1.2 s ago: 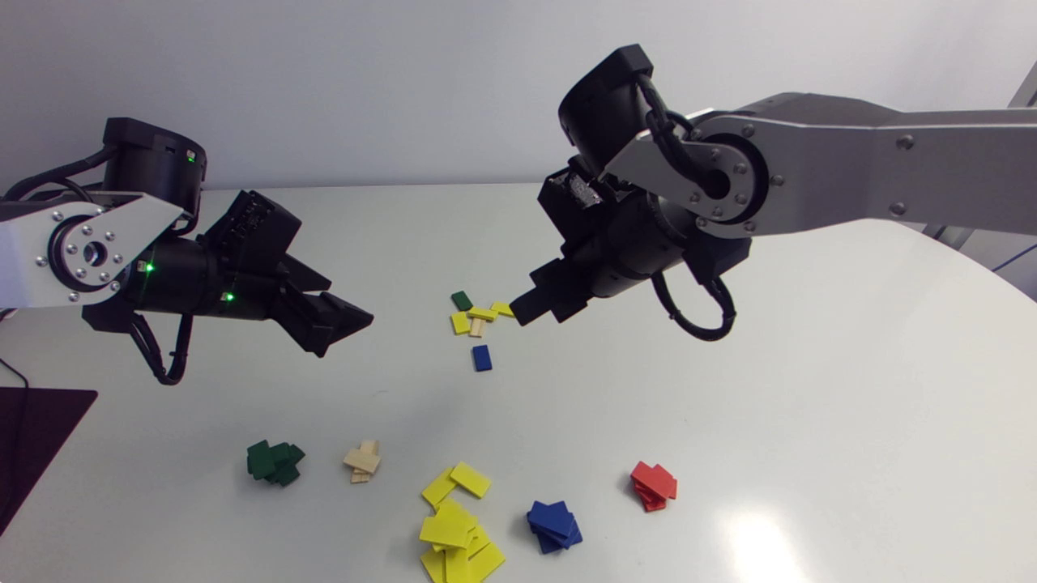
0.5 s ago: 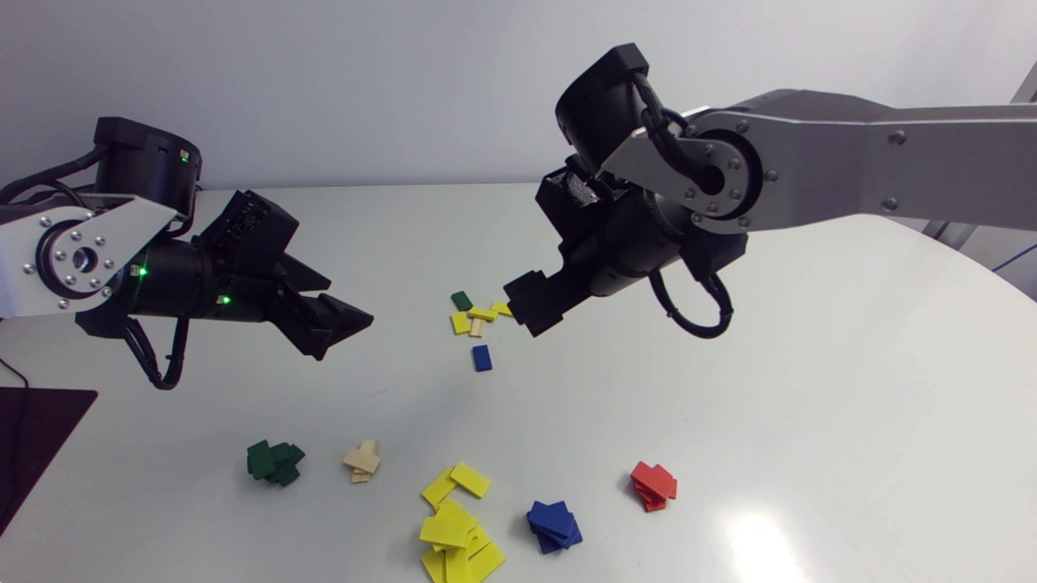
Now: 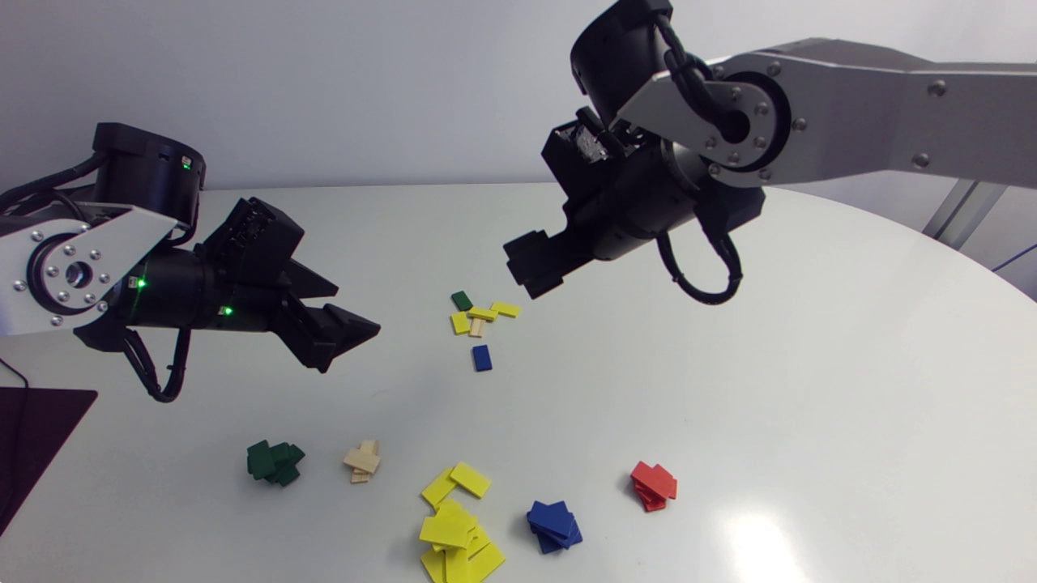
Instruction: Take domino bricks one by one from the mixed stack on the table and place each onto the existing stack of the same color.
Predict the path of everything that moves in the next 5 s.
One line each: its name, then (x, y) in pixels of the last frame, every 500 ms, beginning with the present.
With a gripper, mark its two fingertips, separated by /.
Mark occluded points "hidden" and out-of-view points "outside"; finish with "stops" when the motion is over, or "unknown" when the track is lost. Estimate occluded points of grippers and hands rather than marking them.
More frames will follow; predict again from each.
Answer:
blue domino brick: (481, 358) (481, 358) (481, 358) (481, 358) (481, 358) (481, 358) (481, 358) (481, 358) (485, 359) (508, 383) (534, 412)
left gripper: (381, 327)/(339, 290) (381, 334)/(339, 296) (373, 331)/(331, 294) (366, 329)/(324, 293) (362, 330)/(320, 294) (358, 331)/(316, 295) (357, 332)/(313, 295) (355, 332)/(311, 295) (355, 332)/(311, 295) (377, 346)/(336, 306) (405, 363)/(366, 321)
right gripper: (528, 288)/(518, 249) (488, 309)/(493, 282) (474, 339)/(490, 315) (465, 358)/(488, 337) (466, 361)/(489, 343) (466, 365)/(490, 348) (470, 367)/(495, 352) (473, 365)/(495, 353) (477, 364)/(494, 354) (503, 391)/(518, 378) (534, 425)/(547, 406)

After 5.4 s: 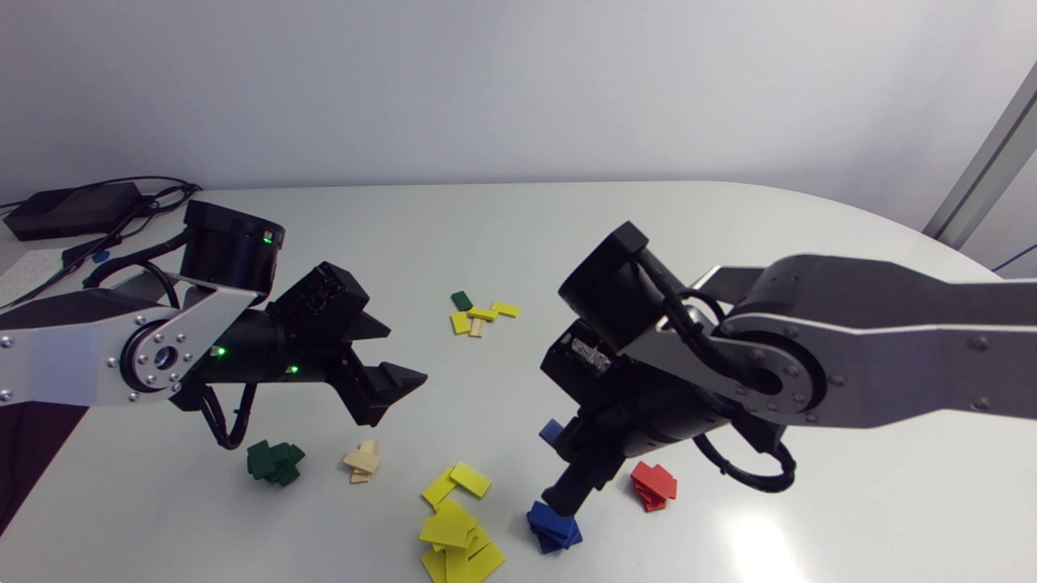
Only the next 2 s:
blue domino brick: (556, 436) (552, 482) (548, 511) stops
right gripper: (559, 452)/(570, 429) (558, 498)/(569, 475) (555, 527)/(567, 502) (550, 527)/(563, 503) (545, 528)/(558, 504)

